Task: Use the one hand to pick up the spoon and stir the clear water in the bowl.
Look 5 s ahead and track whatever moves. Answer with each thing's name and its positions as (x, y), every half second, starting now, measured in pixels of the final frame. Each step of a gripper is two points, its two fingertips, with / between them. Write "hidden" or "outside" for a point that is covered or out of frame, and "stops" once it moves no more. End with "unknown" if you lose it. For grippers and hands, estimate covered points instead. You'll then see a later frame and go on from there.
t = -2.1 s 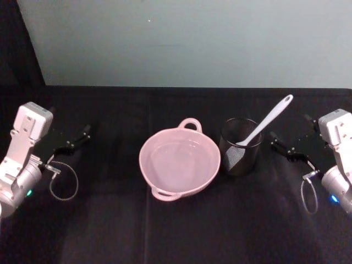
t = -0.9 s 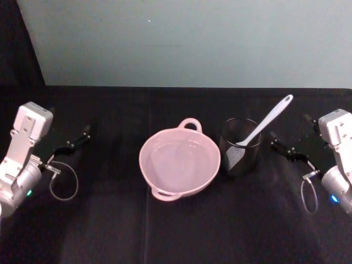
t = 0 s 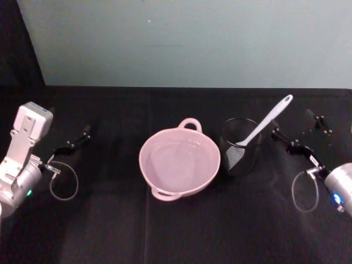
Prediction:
white spatula spoon: (257, 131) (257, 131) (257, 131) (257, 131) (258, 129) (257, 119) (254, 105) (255, 89) (254, 79) (254, 79) (238, 83)
robot's right gripper: (272, 124)/(305, 113) (268, 104)/(296, 105) (265, 99)/(287, 104) (267, 101)/(278, 105) (273, 101)/(276, 102) (263, 87)/(267, 86) (252, 72)/(256, 70) (253, 51)/(257, 49) (249, 43)/(253, 41) (250, 43)/(254, 41) (231, 47)/(235, 44)

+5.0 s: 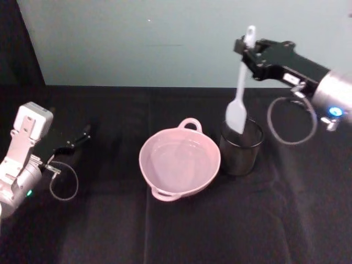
white spatula spoon: (241, 82) (191, 98) (188, 105) (186, 111) (183, 118) (178, 129) (167, 130) (172, 119) (175, 117) (168, 122) (161, 128)
robot's right gripper: (236, 46)/(240, 44) (182, 67)/(186, 64) (157, 101)/(160, 98) (150, 98)/(153, 95) (172, 90)/(176, 87) (173, 105)/(176, 102) (151, 105)/(154, 102) (156, 90)/(159, 87) (180, 87)/(184, 85) (170, 100)/(173, 97) (150, 101)/(153, 98)

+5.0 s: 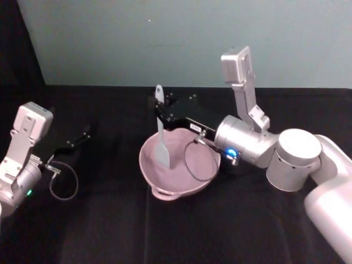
white spatula spoon: (161, 128) (173, 120) (181, 124) (169, 134) (165, 124) (183, 122) (181, 131) (166, 131) (169, 127) (185, 125) (173, 133)
robot's right gripper: (150, 101)/(153, 98) (164, 90)/(167, 87) (177, 97)/(181, 94) (157, 108)/(161, 105) (153, 95)/(157, 92) (174, 93)/(177, 90) (173, 104)/(176, 102) (150, 107)/(153, 104) (160, 91)/(164, 89) (178, 94)/(181, 91) (164, 107)/(167, 104)

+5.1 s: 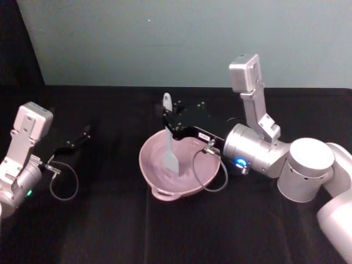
white spatula spoon: (169, 135) (174, 126) (178, 116) (177, 124) (168, 134) (174, 127) (178, 120) (194, 97) (220, 79) (231, 94) (243, 109)
robot's right gripper: (158, 109)/(161, 106) (146, 99)/(149, 96) (167, 88)/(170, 85) (182, 96)/(185, 94) (157, 108)/(160, 105) (154, 97)/(158, 95) (169, 94)/(172, 92) (180, 64)/(184, 62) (223, 40)/(227, 38) (244, 54)/(248, 53) (248, 75)/(252, 73)

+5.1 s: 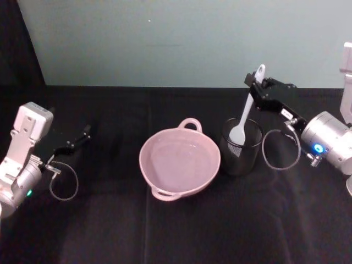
white spatula spoon: (245, 112) (245, 119) (246, 124) (247, 125) stops
robot's right gripper: (247, 79)/(251, 77) (249, 91)/(253, 90) (253, 91)/(256, 91) (257, 93)/(259, 93) (256, 93)/(258, 93) (253, 93)/(259, 94) (253, 97)/(267, 100) (263, 110)/(282, 112) (281, 128)/(310, 122) (276, 122)/(308, 106) (277, 118)/(309, 100)

